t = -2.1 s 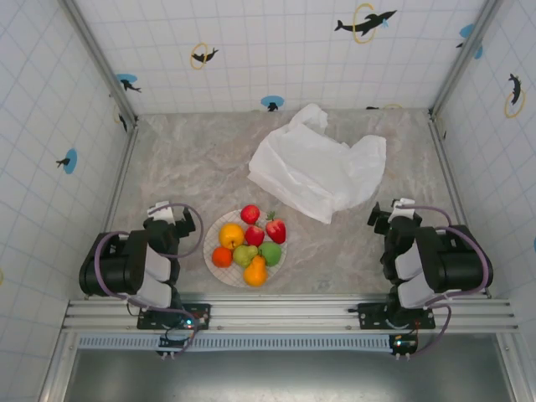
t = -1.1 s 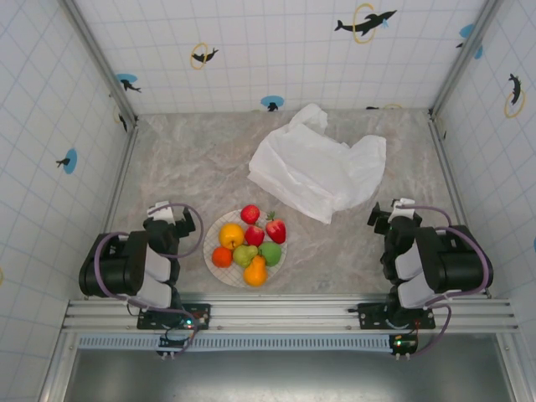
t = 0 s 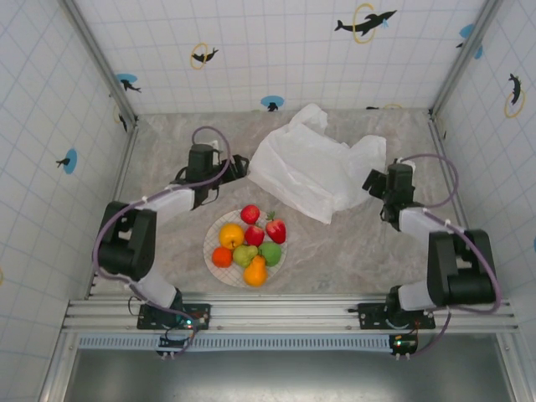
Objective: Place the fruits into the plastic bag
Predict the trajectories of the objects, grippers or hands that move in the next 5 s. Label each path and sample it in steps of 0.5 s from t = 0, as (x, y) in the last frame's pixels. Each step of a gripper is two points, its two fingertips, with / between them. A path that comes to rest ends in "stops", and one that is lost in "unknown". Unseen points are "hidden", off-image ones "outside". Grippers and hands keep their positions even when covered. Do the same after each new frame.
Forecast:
white plastic bag: (317, 166) (315, 164) (333, 167) (352, 171) (370, 174) (370, 174) (372, 174) (347, 170) (338, 168) (342, 186) (346, 185)
robot's left gripper: (226, 169)/(247, 162) (241, 173)/(261, 166) (220, 157)/(244, 150) (220, 166)/(244, 160) (264, 167)/(285, 177) (290, 162)/(307, 178) (306, 159)/(312, 165) (293, 156)/(293, 156) (287, 167)/(287, 167) stops
robot's right gripper: (371, 174)/(396, 185) (371, 164)/(375, 166) (408, 85)/(408, 85) (352, 192)/(352, 192) (351, 207)/(351, 207) (350, 206)/(350, 206) (351, 204)/(351, 204) (342, 213)/(360, 209) (327, 189)/(353, 174) (320, 196)/(347, 177) (323, 198)/(347, 179)

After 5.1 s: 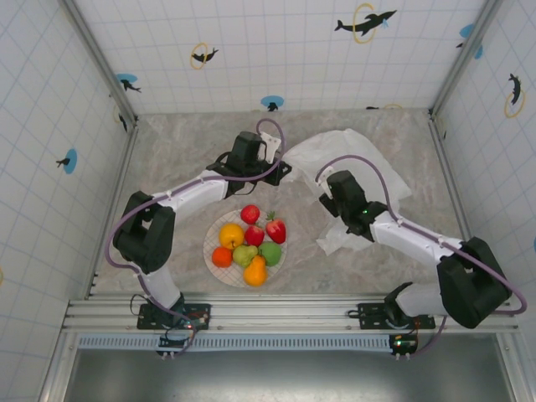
white plastic bag: (347, 184) (342, 185) (338, 186) (336, 186) (336, 190) (337, 193) (333, 186) stops
round red fruit: (250, 214) (250, 214) (250, 214) (250, 214) (250, 214) (250, 214) (250, 214) (250, 214) (250, 214) (254, 215) (272, 213)
robot's left gripper: (291, 170)/(291, 170) (275, 174)/(291, 180) (266, 186)/(288, 200) (269, 176)/(293, 195) (299, 161)/(299, 161) (286, 179)/(286, 179) (263, 188)/(283, 189) (233, 206)/(257, 208) (241, 205)/(264, 210) (243, 210)/(260, 214) (252, 203)/(267, 208)
robot's right gripper: (327, 192)/(344, 180) (349, 178)/(349, 178) (351, 168)/(351, 168) (345, 169)/(345, 169) (344, 176)/(344, 176) (359, 169)/(359, 169) (348, 174)/(348, 174) (338, 175)/(338, 175) stops

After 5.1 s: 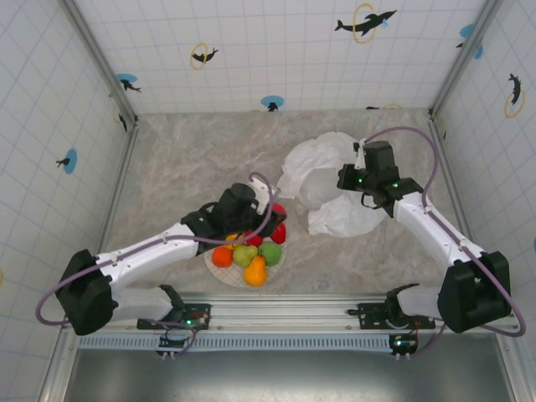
white plastic bag: (332, 184) (325, 188) (317, 191) (317, 191) (318, 191) (323, 192) stops
round red fruit: (276, 213) (297, 200) (319, 188) (317, 191) (315, 193) (316, 192) (320, 186) (323, 182) stops
robot's left gripper: (270, 207)/(284, 216) (305, 193)/(317, 205) (315, 175)/(328, 187) (313, 175)/(326, 187) (308, 177)/(326, 192) (292, 189)/(310, 203) (276, 214)/(291, 230) (219, 218)/(243, 218) (218, 232)/(243, 229) (221, 236)/(244, 233) (218, 229)/(239, 226)
robot's right gripper: (339, 173)/(339, 173) (337, 177)/(337, 177) (324, 175)/(324, 175) (324, 173)/(324, 173) (327, 170)/(327, 170) (336, 176)/(336, 176) (334, 174)/(334, 174) (336, 177)/(336, 177) (336, 179)/(336, 179) stops

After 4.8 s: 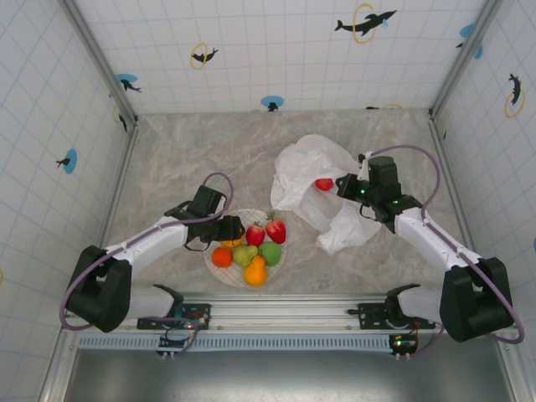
round yellow fruit: (231, 235) (244, 224) (271, 211) (309, 208) (307, 190) (310, 194) (314, 198) (320, 202) (329, 205) (334, 206) (335, 203)
robot's left gripper: (222, 233)/(243, 231) (213, 211)/(235, 209) (265, 204)/(283, 214) (302, 200)/(320, 215) (295, 181)/(316, 192) (315, 193)/(332, 202) (323, 192)/(341, 200) (320, 192)/(340, 202) (297, 196)/(317, 206) (274, 210)/(293, 215) (288, 203)/(308, 205)
robot's right gripper: (337, 181)/(337, 181) (336, 181)/(336, 181) (333, 179)/(333, 179) (326, 177)/(326, 177) (320, 177)/(320, 177) (317, 180)/(317, 180) (324, 178)/(324, 178) (327, 177)/(327, 177) (334, 181)/(334, 181) stops

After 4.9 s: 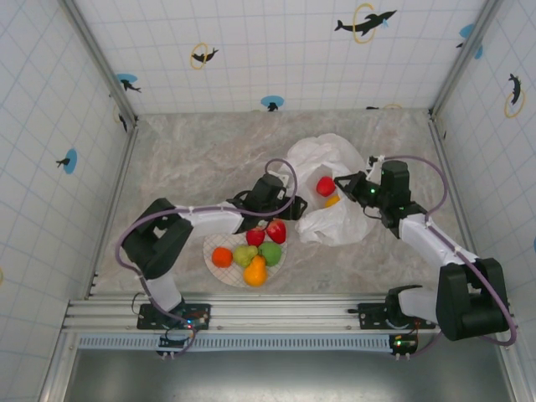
white plastic bag: (330, 189) (335, 186) (330, 179) (321, 180) (311, 185) (305, 189) (306, 190) stops
round yellow fruit: (335, 203) (336, 200) hidden (336, 199) (331, 192) stops
orange tangerine: (222, 257) (222, 257) (222, 257) (222, 257) (222, 257) (222, 257) (222, 257) (221, 258) (224, 251) (252, 216) (294, 195)
robot's left gripper: (286, 202)/(306, 205) (311, 200)/(318, 200) (320, 187)/(320, 187) (295, 204)/(306, 207) (252, 206)/(274, 214) (208, 234)/(235, 233) (206, 252)/(228, 250) (211, 257)/(232, 255) (211, 251)/(227, 250) (255, 214)/(268, 217) (295, 188)/(307, 194)
robot's right gripper: (335, 179)/(335, 179) (337, 177)/(337, 177) (356, 159)/(356, 159) (351, 164)/(351, 164) (333, 167)/(333, 167) (326, 171)/(326, 171) (326, 174)/(326, 174) (327, 174)/(327, 174) (327, 174)/(327, 174) (327, 176)/(327, 176) (323, 179)/(323, 179)

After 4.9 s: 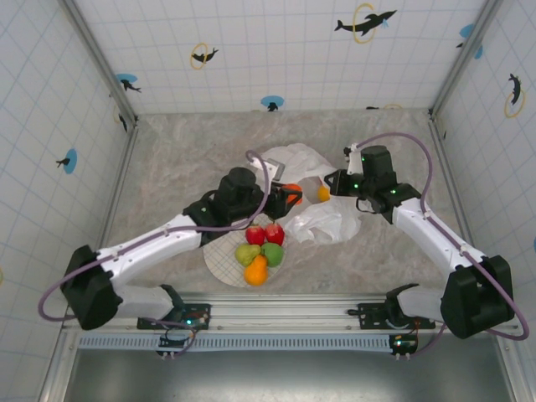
round yellow fruit: (329, 193) (327, 197) (328, 197) (332, 195) (338, 193) stops
orange tangerine: (291, 194) (308, 196) (312, 191) hidden hidden hidden hidden hidden hidden hidden hidden
robot's left gripper: (288, 189)/(300, 195) (305, 193)/(317, 201) (306, 186)/(321, 195) (305, 183)/(324, 194) (290, 187)/(307, 198) (247, 220)/(266, 226) (240, 260)/(260, 267) (237, 272)/(260, 279) (245, 273)/(267, 280) (246, 273)/(263, 278) (257, 249)/(272, 257)

